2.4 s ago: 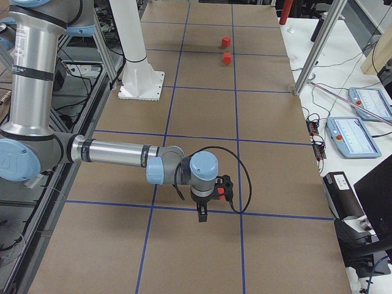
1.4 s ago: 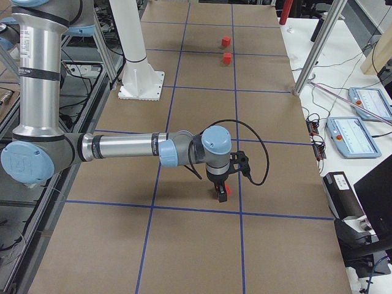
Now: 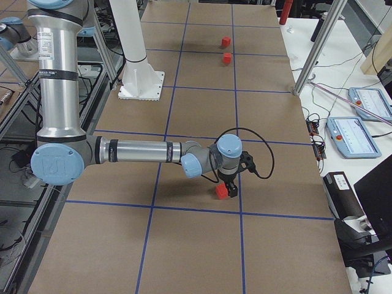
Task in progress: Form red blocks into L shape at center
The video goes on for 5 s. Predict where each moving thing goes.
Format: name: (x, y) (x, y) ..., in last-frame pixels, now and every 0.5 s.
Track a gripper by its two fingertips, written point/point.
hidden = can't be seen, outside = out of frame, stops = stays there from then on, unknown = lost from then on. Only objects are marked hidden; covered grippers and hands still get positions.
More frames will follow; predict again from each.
red block: (222, 192) (222, 192) (224, 186) (226, 180) (228, 166) (225, 120) (217, 101) (208, 87) (204, 84) (202, 85) (201, 86)
robot's right gripper: (222, 177)/(230, 194) (222, 179)/(229, 196) (224, 179)/(231, 195) (226, 183)/(230, 192) (233, 159)/(237, 168) (229, 113)/(230, 121) (217, 87)/(216, 93) (210, 79)/(209, 84) (206, 81)/(205, 86) (204, 82)/(203, 88) (205, 78)/(203, 87)

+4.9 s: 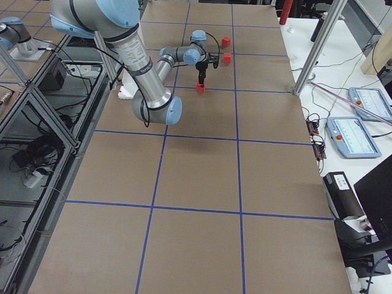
red block: (227, 58) (227, 58) (227, 58) (227, 58) (227, 58) (227, 58) (227, 58) (228, 58) (229, 59) (230, 59) (226, 70)
robot's left gripper: outside outside/(230, 1) (237, 12)/(233, 16) (233, 36)/(230, 41) (231, 48)/(229, 54) (230, 52)/(228, 58) (227, 54)/(226, 61) (226, 56)/(225, 62) (226, 57)/(226, 61) (229, 58)/(228, 63) (225, 68)/(225, 73)
robot's right gripper: (204, 79)/(203, 87) (216, 77)/(214, 87) (236, 94)/(236, 105) (241, 127)/(245, 142) (236, 145)/(242, 161) (236, 146)/(241, 162) (236, 146)/(242, 162) (236, 146)/(242, 162) (237, 146)/(242, 162) (234, 150)/(238, 166) (233, 154)/(237, 170)

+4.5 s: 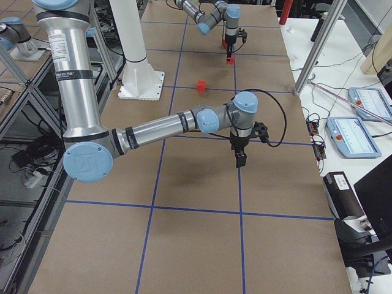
red block: (230, 59) (226, 70) (221, 79) (216, 85) (215, 85) (213, 86) (212, 86) stops
robot's left gripper: (229, 58)/(228, 62) (225, 68)/(225, 72) (219, 80)/(219, 85) (215, 83)/(214, 88) (214, 83)/(212, 88) (212, 83)/(211, 88) (212, 83)/(210, 89) stops

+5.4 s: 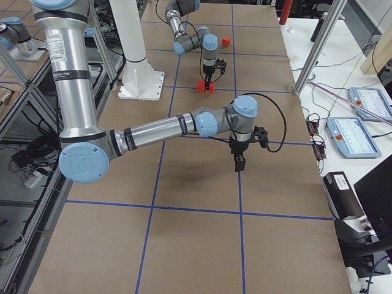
robot's left gripper: (209, 84)/(207, 90) (209, 81)/(207, 90) (216, 66)/(212, 74) (227, 39)/(220, 45) (230, 31)/(223, 36) (230, 33)/(224, 38) (228, 37)/(222, 42) (228, 40)/(222, 45) (225, 43)/(222, 45) (232, 43)/(228, 45) (235, 44)/(229, 45)

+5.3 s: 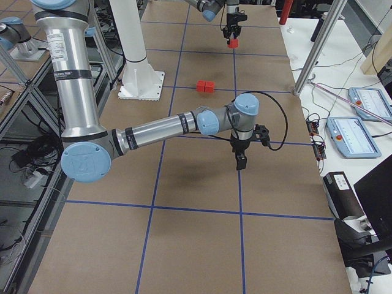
red block: (233, 43) (226, 53) (220, 64) (216, 71) (213, 76) (211, 78) (210, 79) stops
robot's left gripper: (235, 45)/(229, 46) (230, 57)/(223, 58) (223, 66)/(216, 67) (221, 74)/(214, 74) (218, 78)/(210, 77) (215, 80)/(208, 79) stops

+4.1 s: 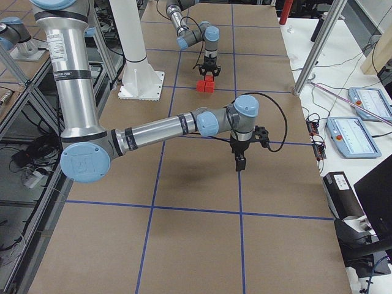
robot's left gripper: (213, 82)/(205, 81) (213, 82)/(206, 81) (214, 82)/(206, 81) (214, 82)/(206, 81) (212, 82)/(205, 82) (215, 82)/(205, 82) (218, 81)/(205, 81) (217, 74)/(204, 75) (230, 52)/(217, 55) (239, 8)/(230, 15) outside
robot's right gripper: (234, 154)/(238, 170) (234, 154)/(238, 170) (234, 154)/(238, 170) (234, 154)/(238, 170) (234, 154)/(238, 170) (234, 154)/(238, 171) (234, 154)/(238, 171) (234, 154)/(238, 170) (234, 155)/(238, 172) (233, 157)/(237, 174) (233, 165)/(235, 183)

